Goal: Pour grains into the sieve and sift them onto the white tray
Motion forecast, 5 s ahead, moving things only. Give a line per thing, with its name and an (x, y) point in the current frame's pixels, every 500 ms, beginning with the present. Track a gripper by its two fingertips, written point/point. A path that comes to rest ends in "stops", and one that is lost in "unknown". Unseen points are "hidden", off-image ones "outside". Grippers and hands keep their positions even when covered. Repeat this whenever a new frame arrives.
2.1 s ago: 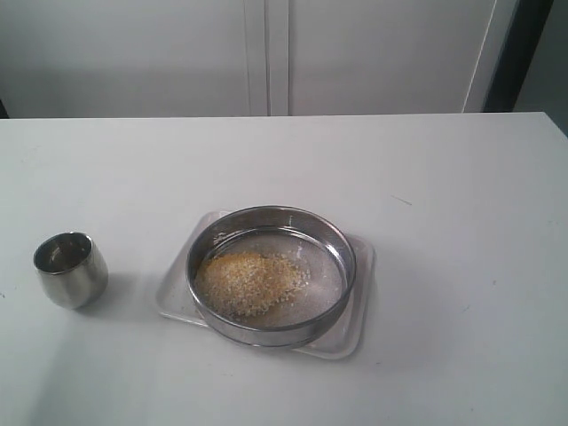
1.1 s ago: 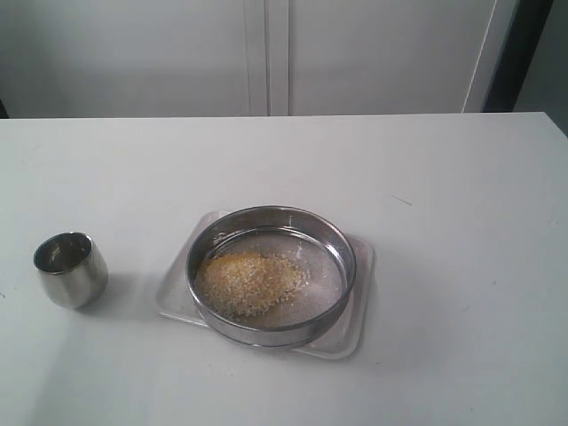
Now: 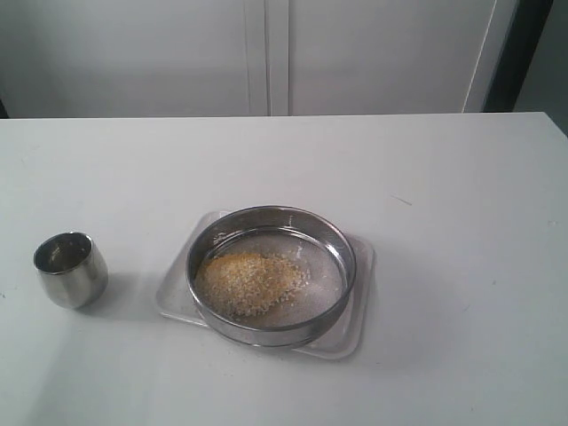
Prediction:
robot's right gripper: outside outside outside outside outside outside outside (556, 204)/(556, 204) (540, 192)/(540, 192) (535, 204)/(535, 204) (486, 216)/(486, 216)

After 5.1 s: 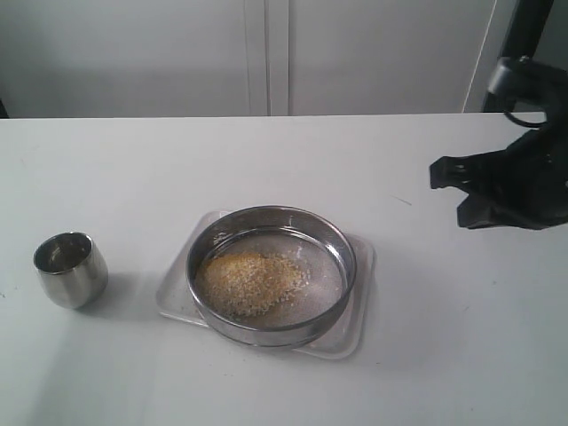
round metal sieve: (271, 276) (271, 276) (271, 276) (271, 276) (271, 276) (271, 276) (269, 276) (266, 275) (261, 275) (259, 261) (257, 248)
robot's right gripper: (463, 219)/(463, 219) (370, 226)/(370, 226) (323, 238)/(323, 238) (359, 249)/(359, 249) (348, 260)/(368, 260) (344, 269)/(364, 270) (335, 284)/(355, 286) (336, 288)/(352, 290) (335, 286)/(343, 288) (337, 275)/(341, 276) (334, 263)/(337, 265)

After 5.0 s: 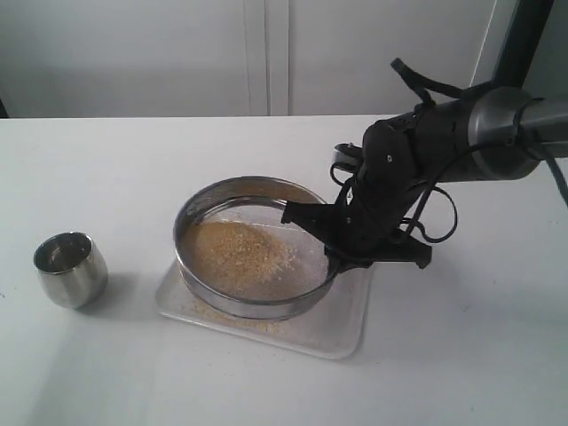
round metal sieve: (257, 248) (267, 261) (282, 253) (307, 243) (302, 258) (285, 233) (303, 252) (270, 238) (286, 249) (320, 250) (306, 260)
robot's right gripper: (334, 263)/(337, 265) (346, 274)/(350, 275) (384, 268)/(388, 269) (380, 257)/(384, 258) (382, 266)/(386, 267) (361, 249)/(365, 250) (375, 268)/(379, 269) (345, 254)/(349, 255) (366, 263)/(370, 264) (391, 256)/(395, 257) (366, 242)/(369, 243)

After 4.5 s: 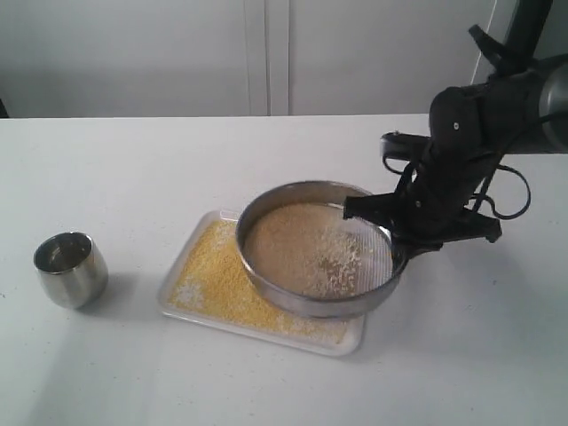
round metal sieve: (320, 250) (306, 260) (313, 249) (303, 227) (294, 226) (299, 240) (304, 236) (309, 228) (309, 235) (304, 244) (285, 227)
robot's right gripper: (391, 256)/(395, 257) (366, 242)/(369, 243) (354, 245)/(358, 245) (373, 251)/(376, 252) (386, 232)/(389, 233) (365, 226)/(369, 227) (380, 246)/(383, 247) (359, 227)/(362, 228) (380, 232)/(384, 233) (362, 230)/(365, 231) (343, 235)/(347, 235)

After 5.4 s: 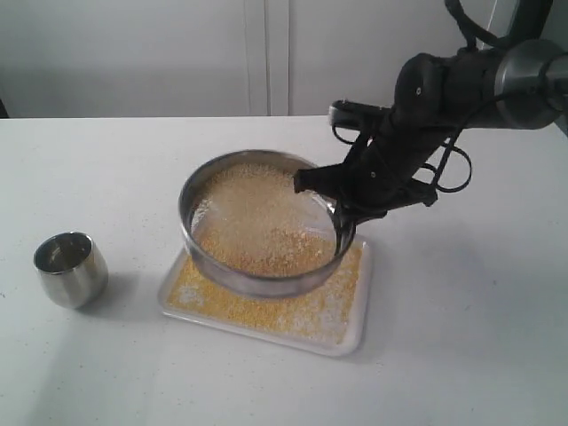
round metal sieve: (266, 224) (291, 256) (305, 248) (278, 231) (295, 253) (302, 247) (304, 234) (298, 236) (289, 228) (278, 221) (273, 244)
robot's right gripper: (341, 226)/(344, 227) (363, 246)/(366, 246) (370, 242)/(374, 243) (357, 221)/(360, 222) (348, 237)/(352, 237) (375, 245)/(378, 245) (345, 235)/(348, 235) (347, 208)/(350, 209) (345, 214)/(349, 214) (358, 241)/(361, 241) (370, 232)/(374, 232)

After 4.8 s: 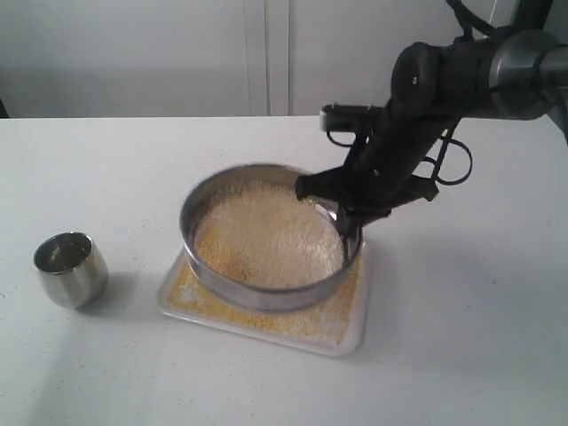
round metal sieve: (271, 238) (276, 253) (280, 258) (285, 219) (264, 217) (253, 214) (263, 227) (273, 239) (283, 256) (305, 274) (351, 235)
robot's right gripper: (343, 225)/(346, 225) (359, 253)/(362, 253) (365, 238)/(368, 238) (351, 222)/(354, 222) (333, 220)/(336, 220) (324, 220)/(328, 220) (328, 241)/(331, 241) (341, 226)/(345, 226) (351, 247)/(355, 247) (378, 265)/(382, 265) (421, 222)/(425, 222)

